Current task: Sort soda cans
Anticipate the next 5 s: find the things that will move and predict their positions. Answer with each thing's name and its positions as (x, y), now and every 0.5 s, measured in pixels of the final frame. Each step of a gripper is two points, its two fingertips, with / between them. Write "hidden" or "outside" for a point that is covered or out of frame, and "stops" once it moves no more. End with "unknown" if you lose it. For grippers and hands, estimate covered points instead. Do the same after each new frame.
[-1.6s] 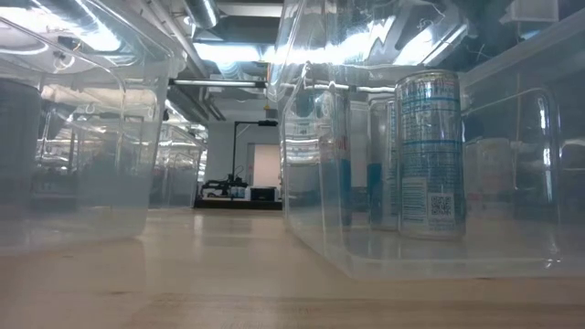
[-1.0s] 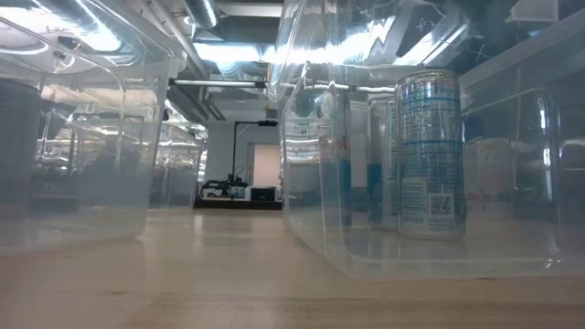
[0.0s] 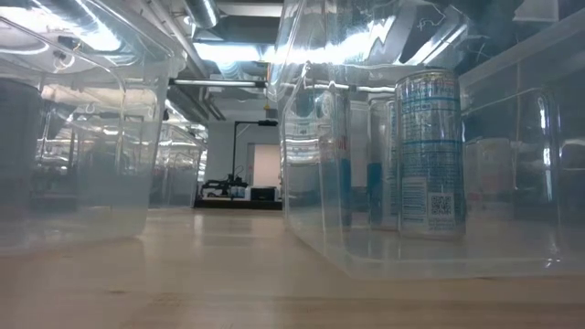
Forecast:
clear plastic bin with angled sides: (448, 128) (448, 128) (448, 128) (448, 128) (448, 128) (448, 128) (448, 128) (448, 128) (448, 128) (442, 129) (418, 136)
blue and silver can: (431, 155) (430, 155) (430, 155) (430, 155) (430, 155) (430, 155) (430, 155) (430, 155) (430, 155) (427, 156) (411, 160)
blue and silver can: hidden hidden hidden (344, 135) (336, 152) (337, 152) (337, 152) (337, 152) (337, 152) (338, 154) (334, 159)
blue and silver can: (393, 164) (393, 164) (393, 164) (392, 164) (391, 164) (391, 164) (391, 164) (391, 164) (391, 164) (391, 164) (382, 166)
blue and silver can: (322, 159) (322, 159) (322, 159) (322, 159) (322, 159) (322, 159) (322, 159) (322, 159) (321, 159) (318, 160) (307, 164)
robot's left gripper: outside outside (334, 69)/(329, 52) (338, 95)/(334, 83) (336, 96)/(332, 81) outside outside outside outside outside outside
robot's right gripper: (434, 93)/(401, 64) (437, 95)/(403, 67) (438, 96)/(403, 67) (438, 96)/(403, 68) (438, 96)/(403, 67) (434, 85)/(400, 57) outside outside outside (492, 14)/outside (436, 63)/(408, 52)

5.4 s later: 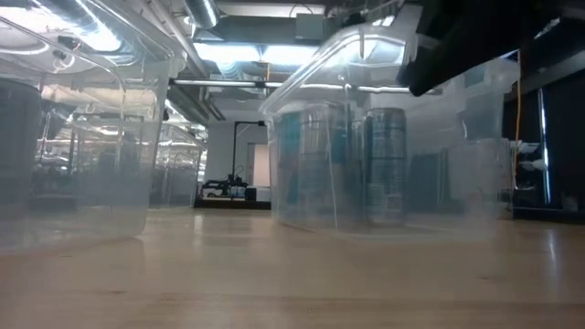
clear plastic bin with angled sides: (388, 146) (407, 153) (429, 159) (426, 164) (410, 169) (399, 171) stops
clear plastic bin: (69, 128) (69, 128) (69, 128) (69, 128) (69, 128) (69, 128) (69, 128) (69, 128) (69, 128) (92, 131) (152, 139)
blue and silver can: (385, 166) (406, 169) (429, 173) (427, 177) (411, 179) (403, 181) stops
blue and silver can: (324, 164) (350, 167) (378, 171) (383, 175) (374, 178) (368, 180) stops
blue and silver can: (365, 170) (383, 172) (406, 175) (408, 178) (396, 181) (390, 182) stops
blue and silver can: (297, 167) (323, 170) (352, 173) (361, 177) (356, 179) (352, 181) stops
robot's right gripper: (407, 99)/(399, 93) (428, 115)/(421, 110) (472, 124)/(465, 119) (456, 134)/(451, 130) (439, 143)/(435, 140) (423, 149)/(418, 146) (431, 143)/(414, 133) (438, 108)/(421, 98) (443, 73)/(424, 62) (455, 55)/(430, 42) (464, 58)/(438, 38)

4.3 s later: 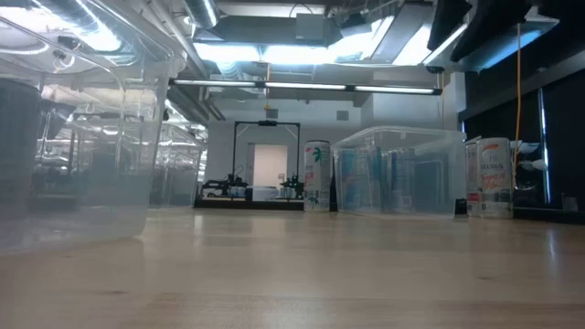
clear plastic bin: (69, 128) (128, 136) (187, 144) (247, 152) (245, 159) (243, 165) stops
robot's left gripper: outside outside (87, 54)/(84, 53) (242, 123)/(242, 123) (260, 144)/(259, 144) (253, 151)/(253, 151) (251, 128)/(248, 127) (241, 64)/(237, 57) (224, 72)/(220, 67) (212, 98)/(208, 96) (209, 105)/(206, 103)
robot's right gripper: (451, 62)/(429, 51) (464, 59)/(437, 43) (459, 56)/(436, 32) (453, 59)/(432, 33) (449, 61)/(428, 34) (442, 67)/(422, 39) (439, 75)/(418, 50) (398, 63)/(386, 39) (337, 83)/(327, 59) (311, 119)/(300, 104) (311, 140)/(303, 130)

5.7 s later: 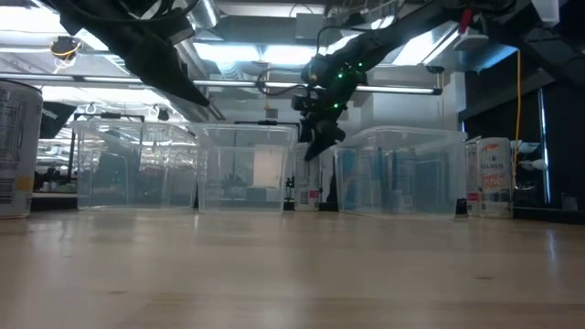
white can with palm print: (307, 176) (307, 176) (306, 164) (306, 133) (300, 104) (277, 105) (271, 149) (270, 159) (269, 170) (268, 174) (267, 175)
robot's right gripper: (309, 161)/(301, 151) (310, 161)/(303, 153) (310, 153)/(303, 146) (309, 118)/(303, 111) (301, 89)/(296, 78) (280, 90)/(274, 79) (273, 133)/(265, 123) (270, 153)/(262, 143) (275, 155)/(264, 140) (274, 152)/(263, 136) (280, 125)/(269, 110)

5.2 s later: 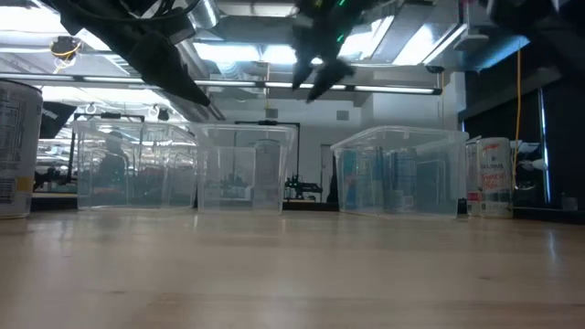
robot's left gripper: (210, 104)/(207, 101) (208, 95)/(205, 92) (196, 69)/(194, 63) (196, 69)/(191, 61) (193, 74)/(189, 66) (192, 79)/(188, 70) (192, 79)/(189, 70) (193, 78)/(189, 70) stops
robot's right gripper: (310, 102)/(294, 92) (387, 77)/(367, 74) (424, 70)/(397, 73) (452, 13)/(415, 33) outside outside outside outside outside outside outside

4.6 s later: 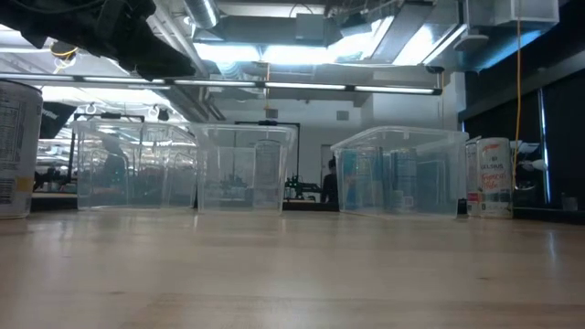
white can with red band: hidden hidden hidden hidden hidden hidden hidden hidden hidden (415, 77) (308, 66)
robot's left gripper: (195, 71)/(191, 64) (195, 73)/(190, 66) (195, 74)/(190, 66) (195, 73)/(190, 66) (195, 74)/(190, 67) (195, 74)/(190, 67) (194, 75)/(190, 68) (194, 75)/(190, 68) (193, 79)/(188, 72) (189, 87)/(184, 80) (186, 92)/(181, 85)
robot's right gripper: outside outside outside outside outside outside outside outside outside (446, 59)/(407, 45) (328, 65)/(307, 48)

